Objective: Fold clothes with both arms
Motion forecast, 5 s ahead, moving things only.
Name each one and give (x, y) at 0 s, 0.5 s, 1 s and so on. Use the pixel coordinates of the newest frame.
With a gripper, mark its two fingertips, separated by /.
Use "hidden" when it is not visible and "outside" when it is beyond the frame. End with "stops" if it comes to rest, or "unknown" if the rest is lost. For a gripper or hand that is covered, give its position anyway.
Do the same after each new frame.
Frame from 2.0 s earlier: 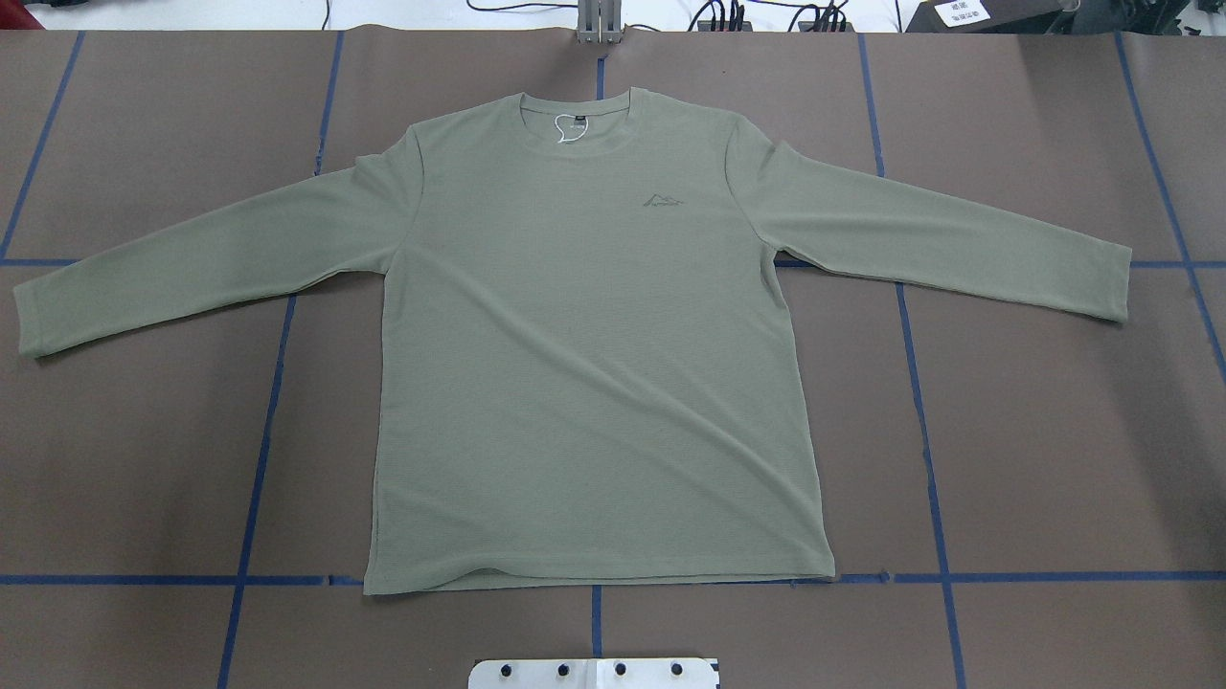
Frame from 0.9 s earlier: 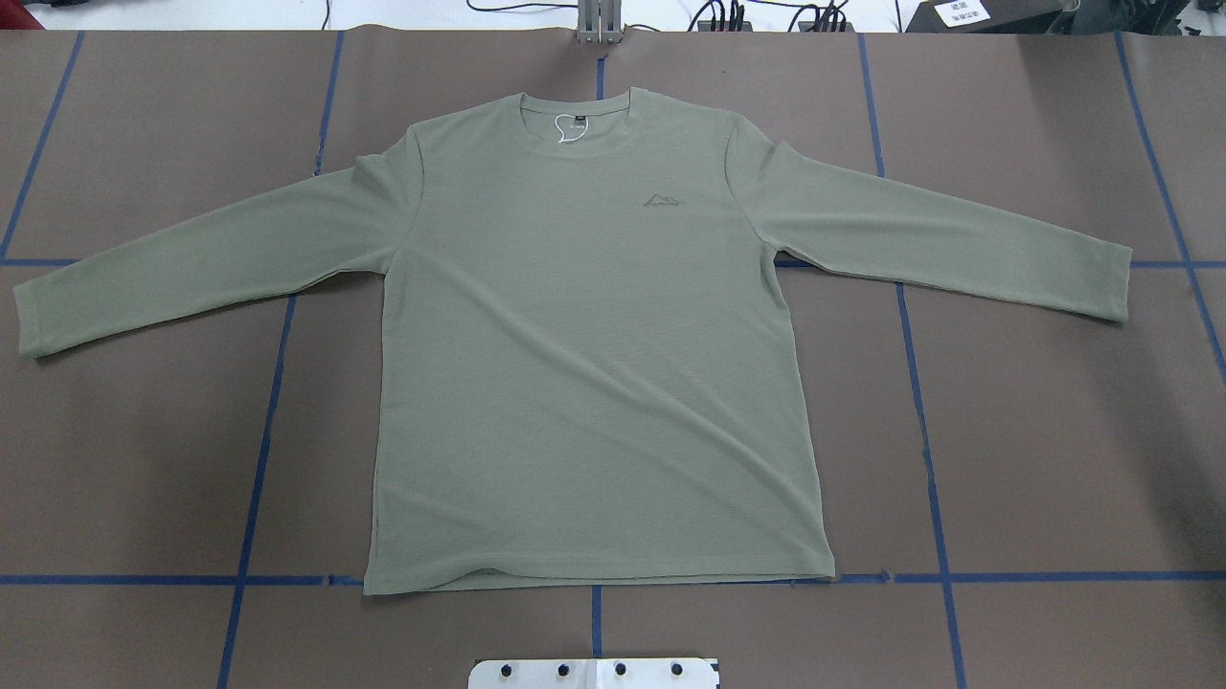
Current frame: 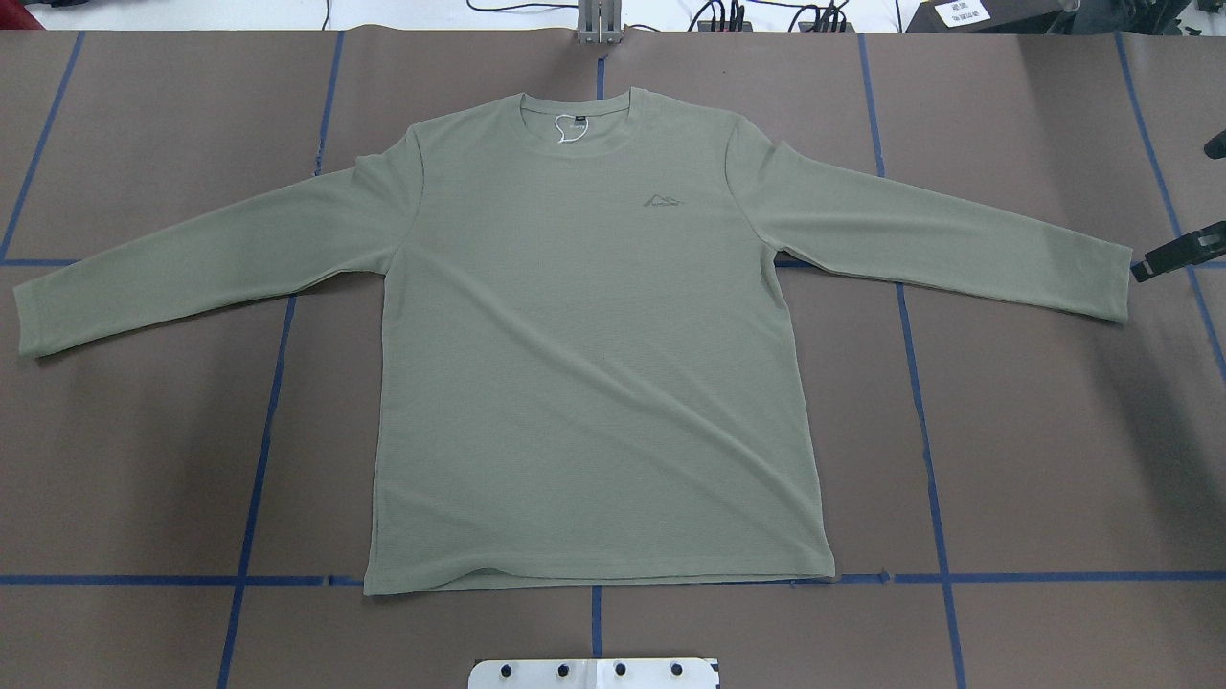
robot's right gripper: (1141, 274)/(1197, 256) (1088, 277)/(1142, 260) (1093, 278)/(1148, 262) (1100, 281)/(1156, 266) (1104, 284)/(1162, 269) (1098, 279)/(1155, 265) (1097, 279)/(1152, 266) (1099, 281)/(1139, 272) (1110, 279)/(1119, 276) (1096, 261)/(1099, 260) (1031, 192)/(1034, 192)

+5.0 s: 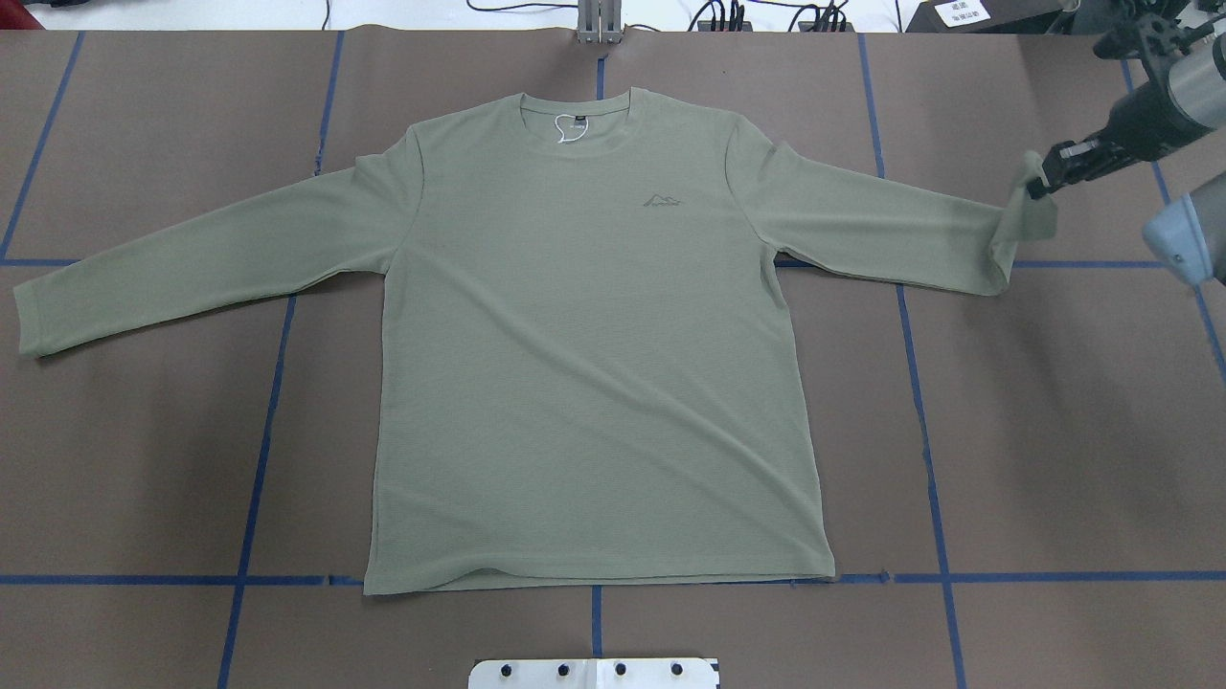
green long-sleeve shirt: (579, 333) (568, 334) (556, 335) (547, 338) stops
robot's left gripper: outside outside outside outside outside outside outside outside outside outside/(29, 277) outside/(45, 307)
robot's right gripper: (1031, 192)/(1034, 192) (878, 121)/(881, 121) (697, 103)/(701, 103) (494, 134)/(499, 134) (464, 220)/(468, 220) (398, 195)/(418, 191) (351, 193)/(424, 179) (414, 209)/(492, 197) (560, 182)/(638, 175) (727, 178)/(804, 166) (801, 191)/(877, 177)

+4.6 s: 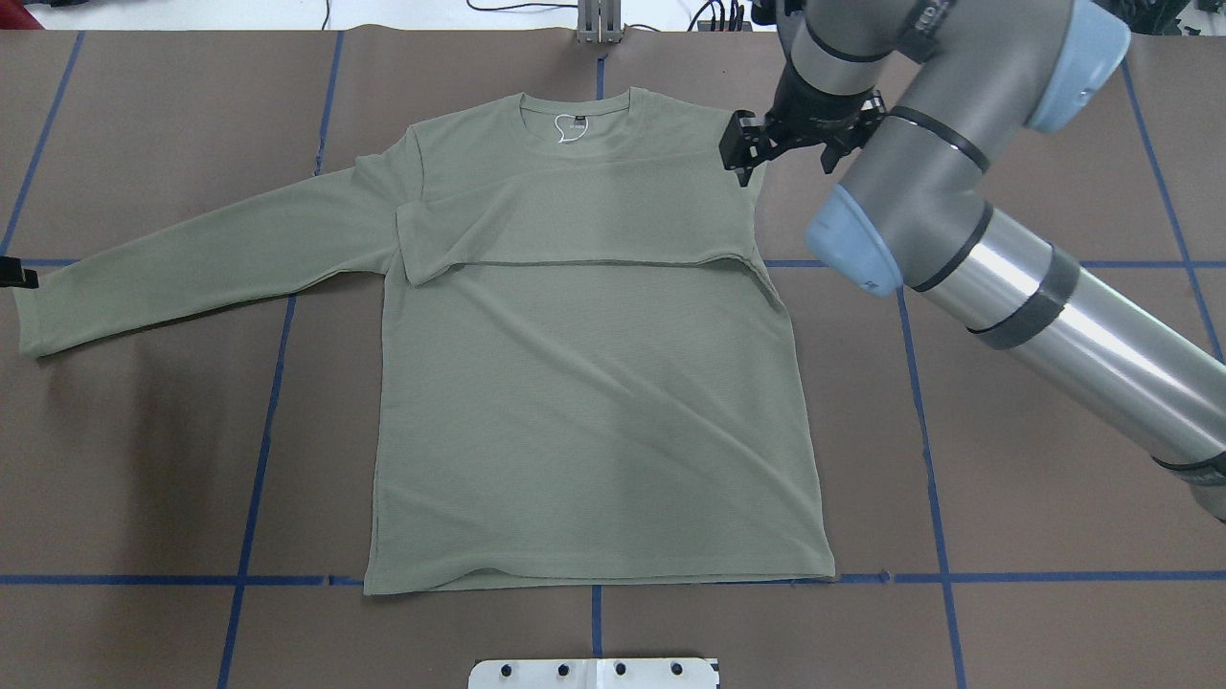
robot's left gripper: outside/(34, 283) outside/(47, 310) outside/(57, 313) outside/(56, 315) outside/(57, 314) outside/(53, 317) (3, 325)/(48, 319) (31, 317)/(34, 317) (46, 302)/(49, 301) (123, 228)/(125, 227) (250, 121)/(253, 121)
robot's right gripper: (746, 180)/(823, 168) (803, 192)/(880, 178) (801, 200)/(877, 185) (798, 203)/(874, 187) (797, 202)/(873, 186) (798, 201)/(874, 185) (798, 200)/(874, 185) (800, 202)/(877, 186) (812, 204)/(889, 189) (855, 204)/(933, 192) (902, 205)/(981, 196)

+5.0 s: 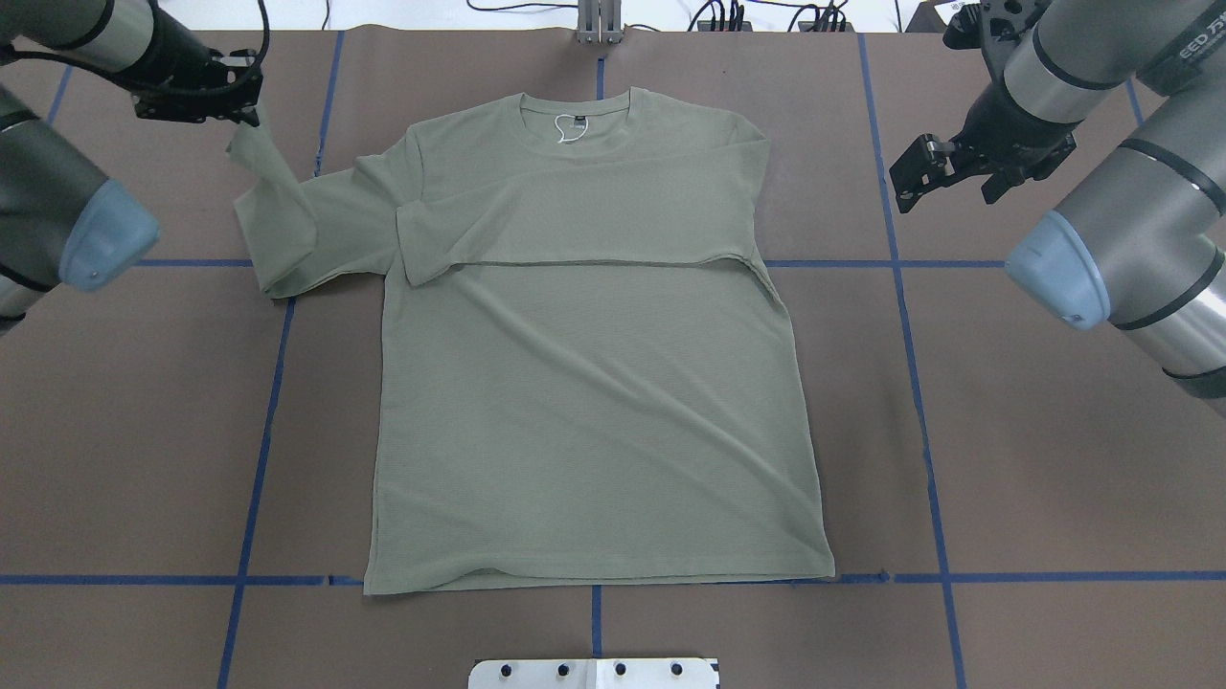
green long-sleeve shirt: (569, 341) (581, 343) (591, 345) stops
robot's left gripper: (250, 121)/(253, 121) (385, 40)/(387, 39) (583, 72)/(585, 70) (645, 153)/(648, 152) (718, 215)/(721, 214) (734, 230)/(792, 200) (671, 239)/(738, 209) (532, 265)/(604, 251) (352, 310)/(427, 315) (254, 356)/(331, 365) (250, 366)/(328, 375)
robot's right gripper: (902, 205)/(981, 196) (958, 203)/(1038, 198) (1027, 206)/(1106, 202) (1030, 208)/(1109, 204) (1025, 203)/(1104, 199) (1020, 199)/(1100, 195) (1008, 207)/(1086, 202) (918, 267)/(998, 265) (844, 377)/(922, 381) (795, 516)/(875, 520) (779, 551)/(857, 555)

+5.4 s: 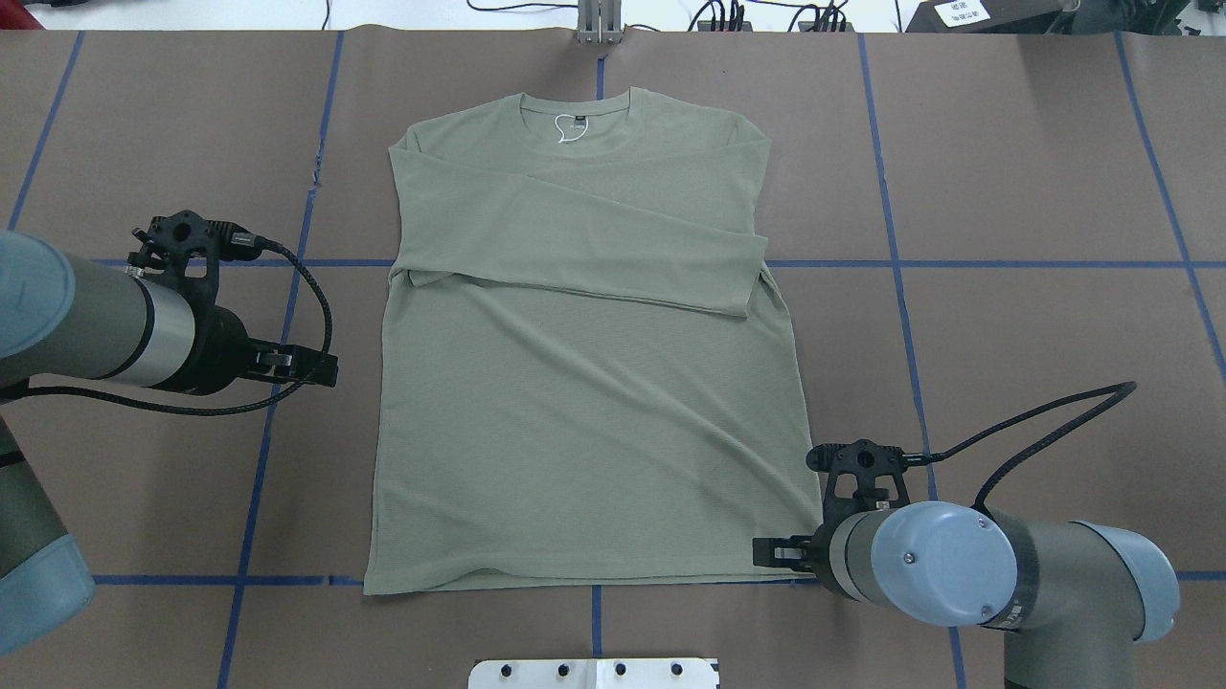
robot's left gripper: (254, 366)/(332, 376) (257, 368)/(335, 377) (258, 368)/(336, 378) (258, 368)/(336, 378) (260, 371)/(338, 381) (261, 372)/(339, 382) (262, 374)/(340, 382) (261, 374)/(340, 382) (261, 375)/(340, 383) (273, 403)/(352, 405) (325, 526)/(404, 512)
robot's right gripper: (774, 551)/(851, 554) (782, 545)/(858, 548) (783, 544)/(855, 548) (783, 544)/(834, 547) (783, 537)/(826, 541) (786, 535)/(836, 540) (794, 537)/(841, 542) (815, 538)/(819, 538) (814, 536)/(814, 536) (817, 535)/(817, 535) (815, 523)/(815, 523)

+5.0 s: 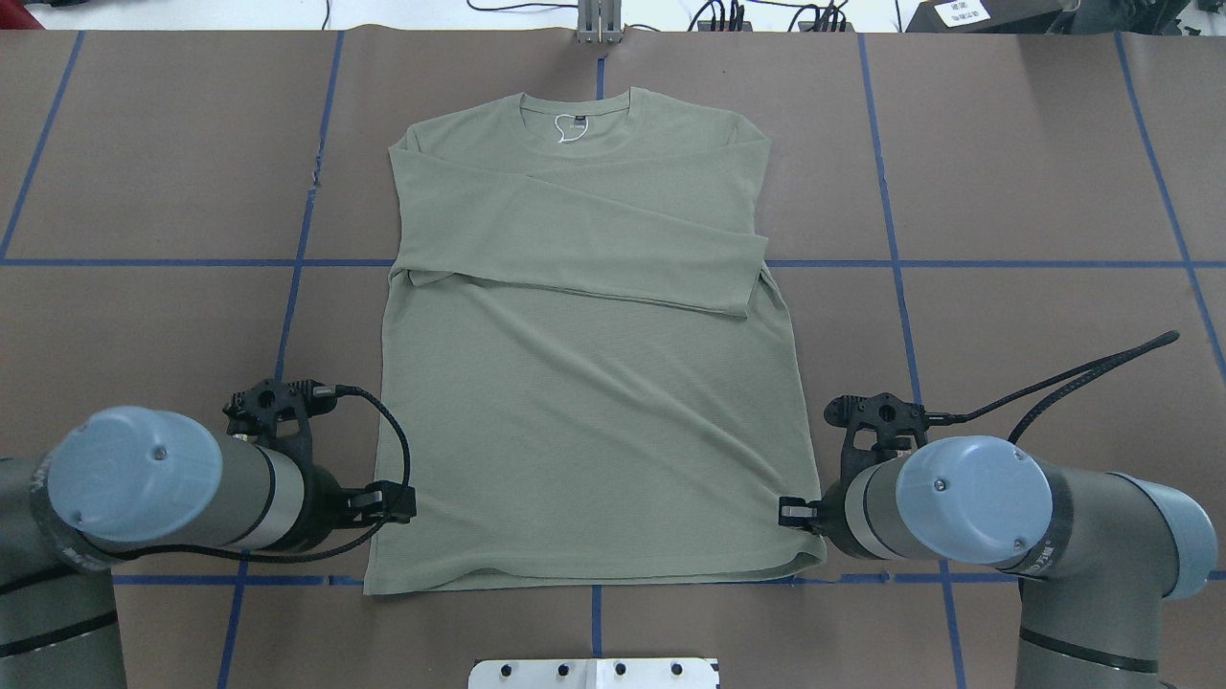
green long-sleeve shirt: (594, 350) (594, 350) (594, 350) (594, 350) (594, 350) (594, 350) (594, 350) (594, 350) (591, 362) (591, 376) (591, 390)
robot's left gripper: (325, 526)/(404, 512) (340, 567)/(414, 553) (352, 567)/(419, 554) (355, 567)/(413, 555) (367, 567)/(403, 560) (368, 570)/(401, 564) (380, 569)/(390, 567) (388, 566)/(389, 566) (369, 577)/(370, 577) (360, 657)/(362, 657) outside
robot's right gripper: (815, 523)/(815, 523) (812, 522)/(812, 522) (811, 522)/(811, 522) (811, 521)/(811, 521) (812, 520)/(812, 520) (812, 521)/(812, 521) (812, 520)/(812, 520) (812, 519)/(812, 519) (823, 523)/(823, 523) (842, 585)/(842, 585) (879, 621)/(879, 621)

